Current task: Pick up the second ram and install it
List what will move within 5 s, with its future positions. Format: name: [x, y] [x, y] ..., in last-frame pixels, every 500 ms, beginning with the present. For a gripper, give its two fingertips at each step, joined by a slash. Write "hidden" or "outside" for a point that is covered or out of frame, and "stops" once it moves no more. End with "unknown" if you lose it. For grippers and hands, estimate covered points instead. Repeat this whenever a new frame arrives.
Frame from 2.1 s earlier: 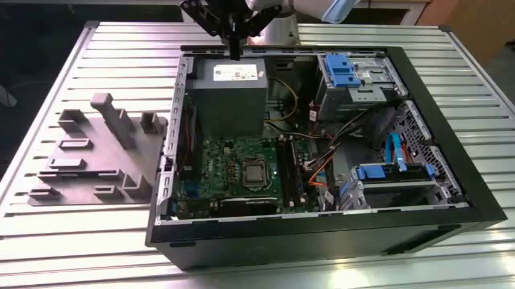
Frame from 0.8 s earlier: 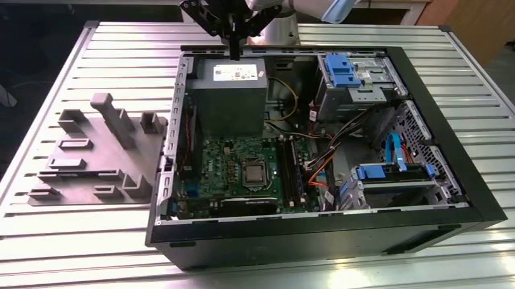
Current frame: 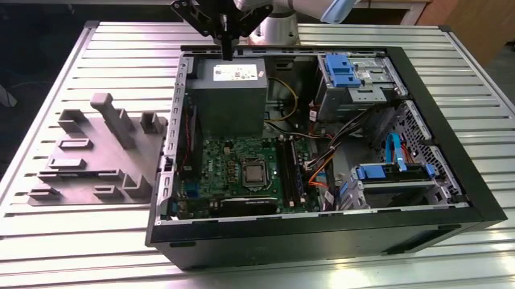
gripper: [239, 74]/[239, 74] [230, 74]/[230, 74] [220, 75]/[220, 75] [211, 75]/[211, 75] [203, 76]/[203, 76] [195, 77]/[195, 77] [186, 78]/[186, 78] [180, 78]/[179, 78] [176, 82]/[176, 82] [173, 85]/[173, 85] [168, 88]/[168, 88]

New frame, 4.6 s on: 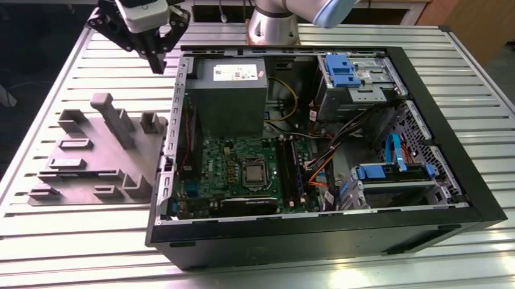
gripper: [172, 86]/[172, 86] [167, 88]/[167, 88] [164, 90]/[164, 90] [161, 93]/[161, 93] [156, 96]/[156, 96] [152, 99]/[152, 99] [149, 102]/[149, 102] [146, 105]/[146, 105] [143, 107]/[143, 107] [141, 110]/[141, 110] [139, 113]/[139, 113]

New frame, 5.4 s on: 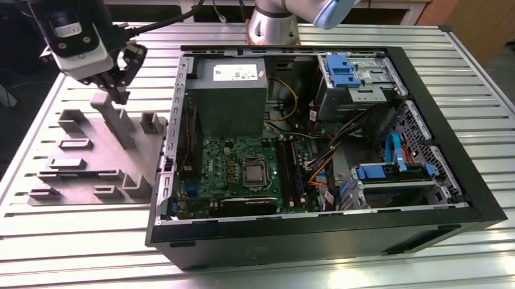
gripper: [135, 115]/[135, 115] [129, 119]/[129, 119] [121, 122]/[120, 122] [114, 125]/[114, 125] [107, 128]/[107, 128] [101, 131]/[101, 131] [96, 134]/[96, 134] [92, 138]/[92, 138] [90, 141]/[89, 141] [87, 143]/[87, 143] [85, 146]/[85, 146]

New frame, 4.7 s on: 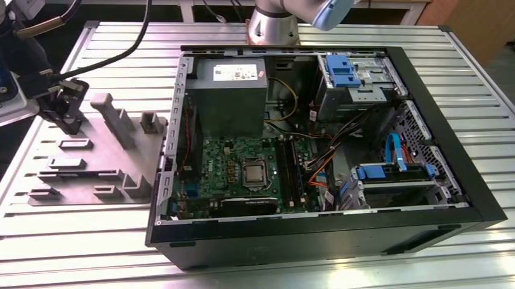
gripper: [87, 144]/[86, 144] [84, 147]/[84, 147] [81, 149]/[81, 149] [79, 151]/[79, 151] [76, 154]/[76, 154] [74, 156]/[74, 156] [73, 159]/[73, 159] [72, 162]/[72, 162] [72, 166]/[72, 166] stops

